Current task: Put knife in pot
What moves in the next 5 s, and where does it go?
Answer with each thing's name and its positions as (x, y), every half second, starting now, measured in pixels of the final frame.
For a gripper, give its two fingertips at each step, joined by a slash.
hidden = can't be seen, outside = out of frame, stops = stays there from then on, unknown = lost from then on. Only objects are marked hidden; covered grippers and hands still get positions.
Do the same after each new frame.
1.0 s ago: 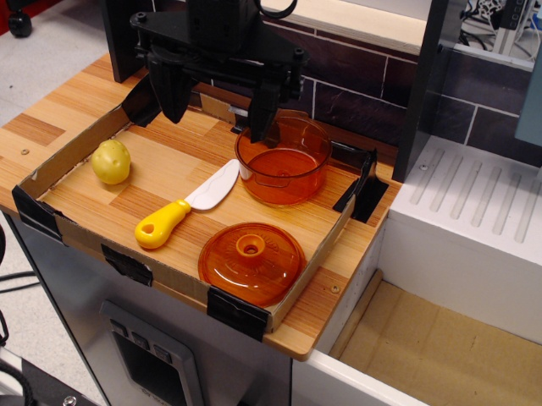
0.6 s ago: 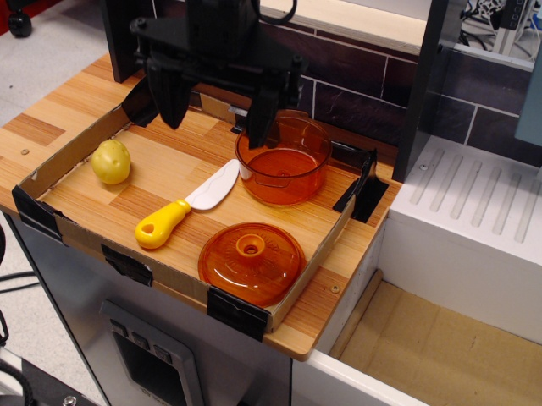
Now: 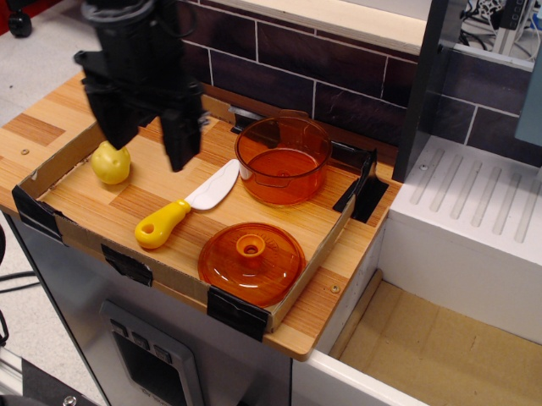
toy knife with yellow handle: (185, 206) (185, 206) (185, 206) (186, 206) (186, 207) (165, 172) (145, 96) (194, 93) (237, 111) (257, 119) (268, 142)
black robot gripper: (119, 148)/(178, 170) (113, 174)/(166, 196) (132, 204)/(184, 228) (141, 216)/(188, 238) (149, 224)/(179, 242) (122, 190)/(154, 205) (106, 123)/(147, 130) (179, 128)/(218, 117) (238, 145)/(271, 127) (259, 151)/(290, 134) (260, 167)/(305, 150)

